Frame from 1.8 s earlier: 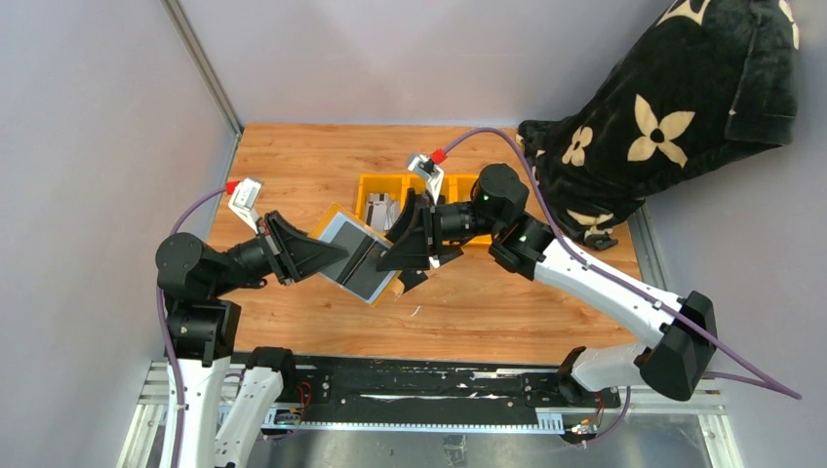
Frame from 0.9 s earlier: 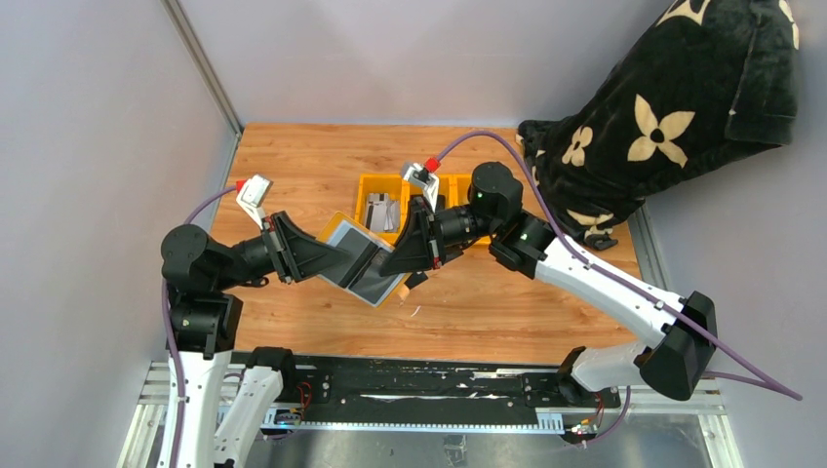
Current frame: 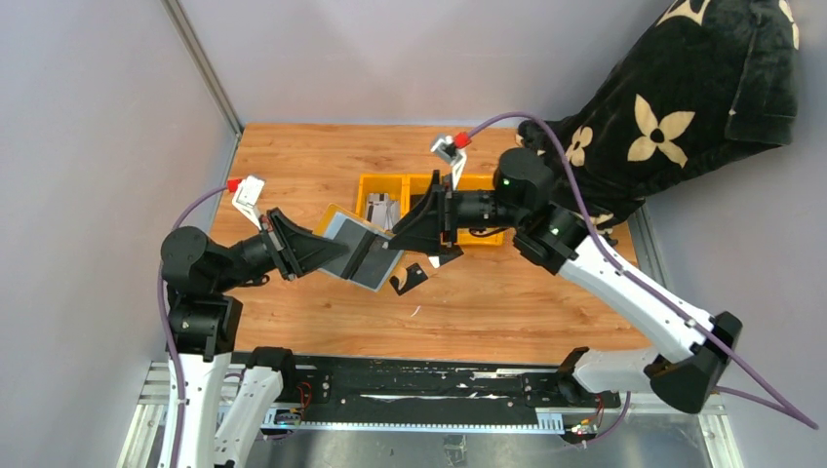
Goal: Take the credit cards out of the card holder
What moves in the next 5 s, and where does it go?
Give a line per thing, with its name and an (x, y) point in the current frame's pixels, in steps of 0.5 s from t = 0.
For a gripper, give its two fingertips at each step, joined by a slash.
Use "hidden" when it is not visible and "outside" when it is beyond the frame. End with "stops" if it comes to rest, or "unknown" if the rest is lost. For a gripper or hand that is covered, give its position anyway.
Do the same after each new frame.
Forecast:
yellow card holder with clear sleeves: (355, 248) (343, 234) (344, 237) (344, 239) (345, 240) (345, 242) (345, 240) (345, 241) (346, 246) (347, 251) (348, 257)
black credit card A: (344, 246) (335, 237) (336, 240) (336, 242) (336, 244) (345, 247) (360, 249) (382, 239) (410, 220) (431, 206) (429, 210)
black credit card B: (373, 262) (365, 243) (365, 246) (365, 249) (366, 252) (366, 255) hidden hidden hidden (361, 266) (363, 271)
robot's left gripper: (347, 243)/(347, 243) (334, 230)/(334, 231) (335, 232)/(335, 232) (336, 234)/(336, 234) (337, 236)/(337, 236) (338, 236)/(338, 236) (337, 235)/(338, 235) (336, 233)/(336, 233) (339, 240)/(339, 240) (341, 246)/(341, 247) (341, 254)/(341, 254)
robot's right gripper: (388, 245)/(390, 232) (369, 253)/(369, 246) (351, 252)/(349, 249) (344, 248)/(343, 247) (348, 253)/(348, 253) (356, 258)/(354, 257) (351, 251)/(351, 251) (420, 223)/(420, 223) (446, 210)/(446, 210) (429, 204)/(429, 204) (415, 210)/(427, 207)

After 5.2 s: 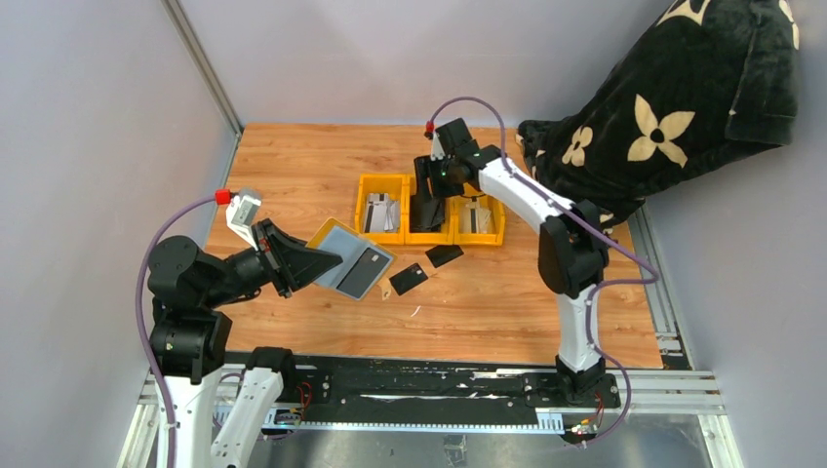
yellow card holder with clear sleeves: (349, 259) (350, 265) (353, 277) (354, 286) (354, 290) (351, 287) (345, 280) (343, 276) (347, 269) (349, 257) (350, 250)
black credit card B: (363, 273) (363, 279) (365, 293) (365, 302) (364, 303) (361, 301) (354, 294) (354, 292) (356, 290) (353, 280) (349, 270)
robot's left gripper: (341, 254)/(341, 255) (342, 260)/(342, 261) (346, 276)/(346, 276) (345, 280)/(346, 281) (346, 285)/(346, 285) (345, 282)/(345, 282) (335, 265)/(336, 266) (329, 262)/(335, 269) (325, 259)/(337, 274) (340, 263)/(350, 283) (344, 270)/(345, 270)
robot's right gripper: (416, 200)/(436, 196) (397, 191)/(408, 175) (363, 283)/(355, 262) (354, 288)/(351, 272) (358, 269)/(361, 241) (348, 271)/(348, 267) (337, 261)/(339, 257) (332, 261)/(332, 261) (363, 241)/(363, 240) (364, 231)/(364, 231) (362, 243)/(365, 232)

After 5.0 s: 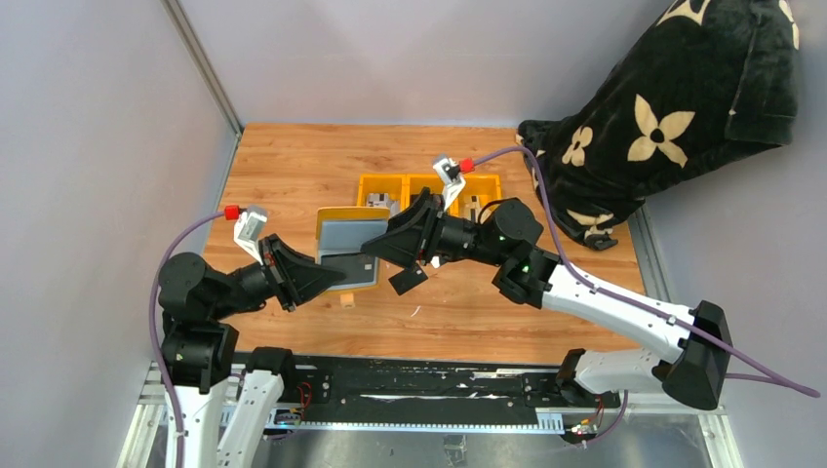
yellow card holder with clear sleeves: (350, 249) (350, 263) (347, 272) (340, 270) (338, 265) (346, 261) (350, 257) (351, 251) (347, 252) (351, 258) (354, 264)
black credit card B: (349, 270) (341, 275) (338, 278) (333, 279) (328, 278) (331, 274) (334, 270) (332, 262) (330, 260) (334, 266) (337, 271)
robot's left gripper: (344, 269)/(345, 270) (338, 274)/(338, 274) (336, 275)/(337, 275) (333, 279)/(334, 280) (334, 269)/(347, 294) (341, 269)/(344, 279) (343, 277)/(344, 279) (340, 265)/(341, 266) (334, 263)/(335, 264) (342, 271)/(343, 273) (343, 275)/(344, 276)
robot's right gripper: (362, 244)/(365, 232) (362, 266)/(367, 242) (353, 276)/(357, 254) (345, 258)/(345, 257) (356, 249)/(356, 249) (365, 250)/(365, 249) (370, 246)/(370, 245) (385, 220)/(391, 210) (357, 248)/(360, 241) (349, 261)/(351, 256) (347, 265)/(348, 262)

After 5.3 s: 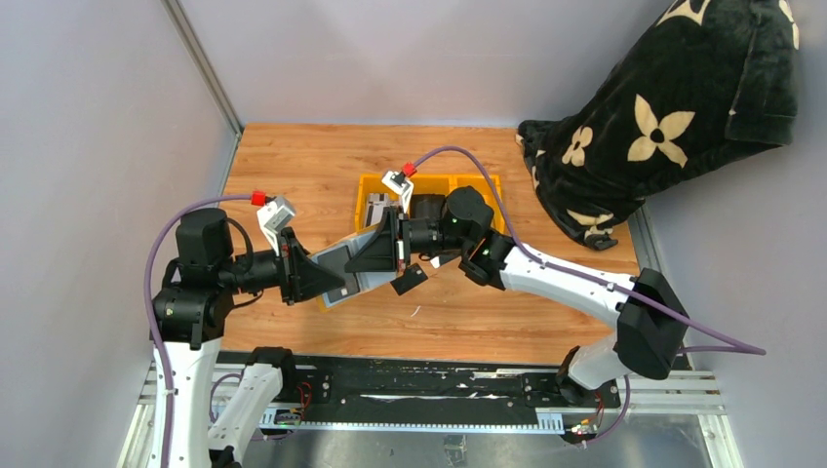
yellow card holder with clear sleeves: (355, 268) (359, 275) (359, 273) (359, 270) (358, 267) (357, 265) (337, 261) (335, 289) (335, 299) (335, 295) (336, 283)
black credit card B: (339, 274) (345, 279) (348, 279) (353, 276) (360, 270) (370, 264) (437, 210) (434, 208) (430, 209) stops
robot's left gripper: (344, 276)/(345, 279) (348, 284)/(349, 289) (348, 284)/(349, 286) (347, 283)/(348, 284) (346, 278)/(347, 279) (343, 275)/(343, 276) (321, 274)/(322, 276) (313, 286)/(314, 288) (316, 292)/(317, 294) (318, 291)/(319, 293) (324, 273)/(325, 275)
robot's right gripper: (345, 266)/(345, 266) (354, 272)/(354, 272) (359, 272)/(358, 271) (363, 266)/(363, 266) (369, 268)/(368, 266) (367, 266)/(367, 266) (442, 206)/(442, 206) (430, 209)/(430, 209) (424, 206)/(425, 206) (413, 191)/(433, 188) (405, 283)/(399, 245)

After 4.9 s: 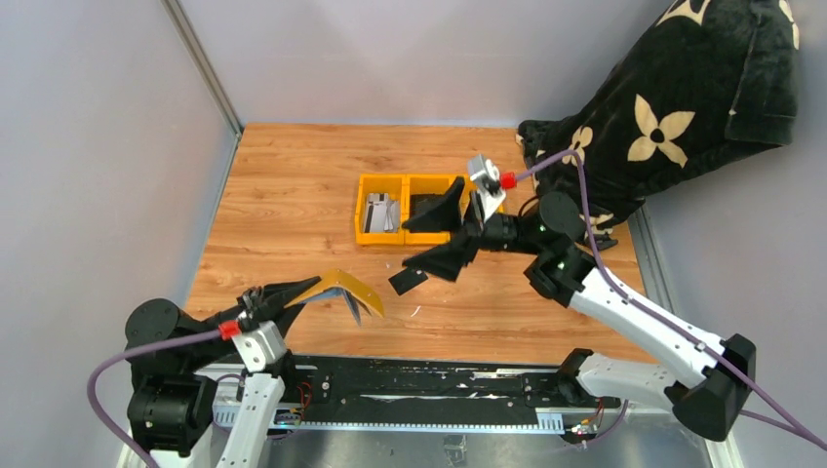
yellow card holder with clear sleeves: (335, 292) (334, 279) (335, 282) (341, 280) (345, 277) (347, 277) (348, 276) (348, 275) (348, 272) (346, 254) (343, 241)
black credit card C: hidden (346, 290) (347, 295) (347, 294) (345, 293) (345, 291) (345, 289) (347, 286) (347, 282) (338, 263) (331, 248)
robot's left gripper: (322, 280)/(323, 283) (327, 267)/(328, 270) (331, 276)/(332, 278) (333, 278)/(334, 280) (334, 280)/(335, 282) (338, 276)/(343, 305) (341, 293)/(342, 307) (342, 276)/(344, 282) (342, 270)/(344, 281) (344, 266)/(345, 267) (329, 246)/(331, 247)
robot's right gripper: (403, 256)/(402, 222) (399, 320)/(391, 276) (373, 311)/(372, 264) (367, 310)/(369, 261) (354, 275)/(357, 255) (360, 268)/(360, 266) (358, 263)/(358, 262) (366, 257)/(367, 256) (361, 267)/(361, 266) (378, 245)/(378, 237) (398, 230)/(403, 216)

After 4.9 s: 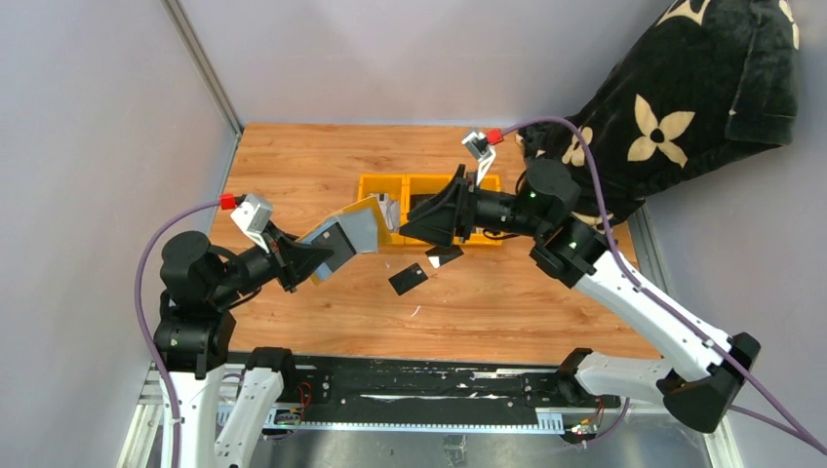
yellow card holder with clear sleeves: (344, 239) (345, 247) (349, 255) (353, 267) (357, 269) (358, 267) (356, 262) (355, 260) (357, 262) (361, 261) (363, 259)
black credit card C: (332, 247) (334, 253) (343, 264) (346, 273) (350, 277) (350, 274) (348, 268) (348, 266) (348, 266) (355, 264) (360, 261)
robot's left gripper: (331, 246)/(332, 247) (333, 251)/(334, 252) (342, 264)/(342, 265) (344, 269)/(347, 274) (348, 275)/(348, 277) (347, 274)/(347, 275) (345, 265)/(346, 266) (345, 263)/(345, 264) (345, 262)/(346, 264) (347, 267)/(348, 269) (348, 262)/(349, 262)
robot's right gripper: (399, 227)/(406, 215) (361, 258)/(366, 248) (353, 259)/(357, 251) (352, 267)/(352, 267) (360, 268)/(359, 267) (362, 262)/(362, 262) (374, 258)/(373, 257) (369, 267)/(368, 261) (357, 260)/(357, 260) (369, 258)/(369, 258) (374, 255)/(374, 255)

